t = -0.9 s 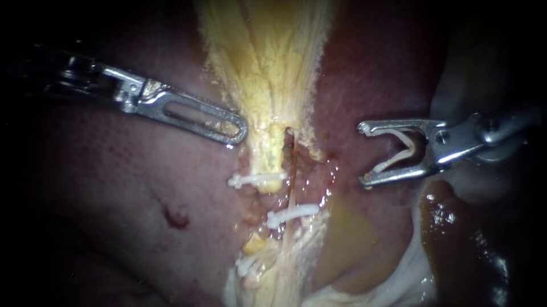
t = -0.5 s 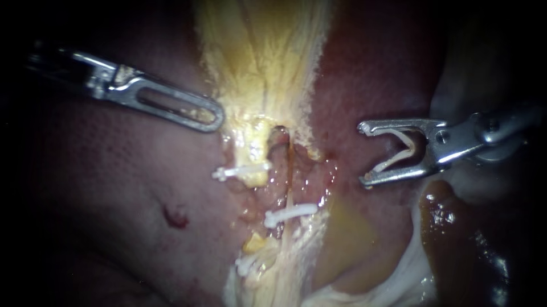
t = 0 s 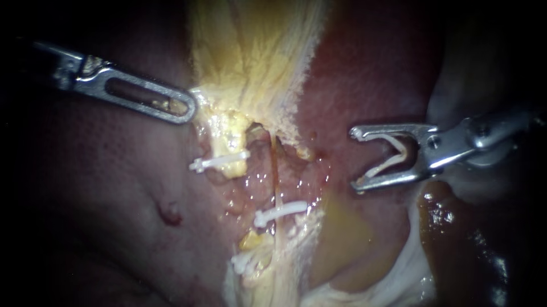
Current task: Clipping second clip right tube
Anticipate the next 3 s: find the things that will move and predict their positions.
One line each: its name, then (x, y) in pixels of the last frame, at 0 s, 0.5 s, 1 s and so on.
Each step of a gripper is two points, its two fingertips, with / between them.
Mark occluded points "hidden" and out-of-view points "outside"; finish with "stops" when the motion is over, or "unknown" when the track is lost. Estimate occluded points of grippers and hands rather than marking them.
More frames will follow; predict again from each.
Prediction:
white surgical clip: (385, 157) (343, 180) (309, 194) (289, 199) (279, 209) (279, 217) (281, 221)
right gripper: (351, 132)/(354, 187) (315, 159)/(315, 208) (287, 177)/(282, 219) (265, 186)/(262, 226) (251, 198)/(254, 239) (248, 207)/(254, 248) (248, 211)/(256, 252)

